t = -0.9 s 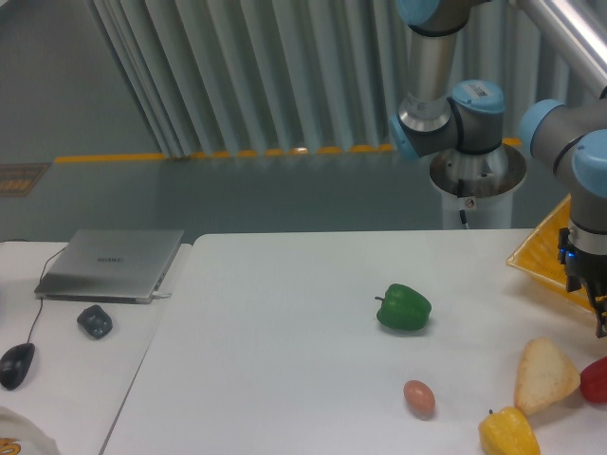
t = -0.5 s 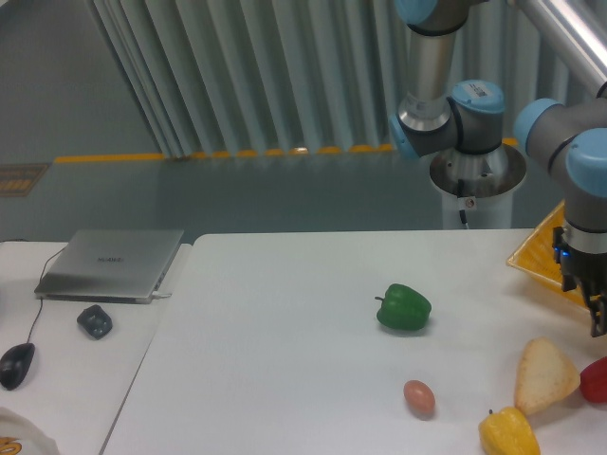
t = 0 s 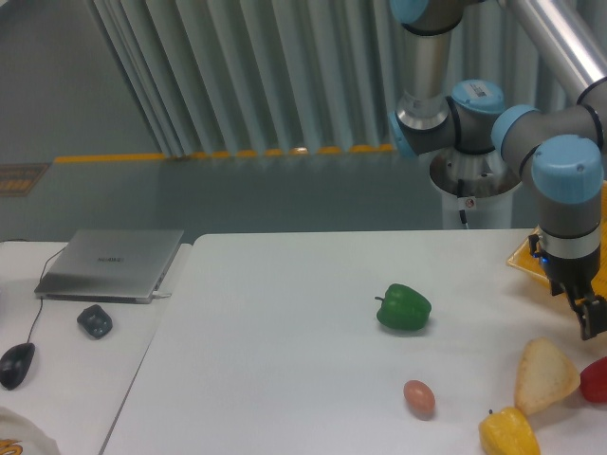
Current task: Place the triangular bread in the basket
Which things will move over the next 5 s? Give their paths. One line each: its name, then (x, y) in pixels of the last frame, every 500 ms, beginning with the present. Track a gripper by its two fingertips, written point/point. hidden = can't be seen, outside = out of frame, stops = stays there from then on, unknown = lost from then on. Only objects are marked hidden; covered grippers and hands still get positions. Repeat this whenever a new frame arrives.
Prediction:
triangular bread: (543, 377) (543, 377) (543, 377) (543, 377) (543, 378) (543, 379) (548, 382) (553, 384) (545, 352) (544, 292) (555, 276)
gripper: (587, 335)/(556, 296) (573, 359)/(539, 321) (552, 381)/(508, 347) (551, 394)/(500, 366) (548, 400)/(496, 372) (549, 406)/(499, 379) (535, 396)/(520, 389) (529, 389)/(529, 389) (525, 358)/(525, 358) (522, 285)/(522, 285) (563, 244)/(563, 244)

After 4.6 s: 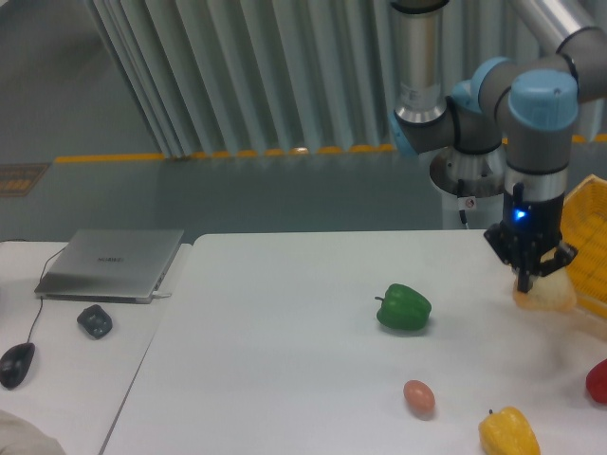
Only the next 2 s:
triangular bread: (544, 285) (557, 275) (569, 265) (581, 269) (590, 276)
gripper: (523, 280)/(523, 280) (567, 240)/(567, 240) outside/(574, 201) outside/(571, 203) outside/(582, 244)

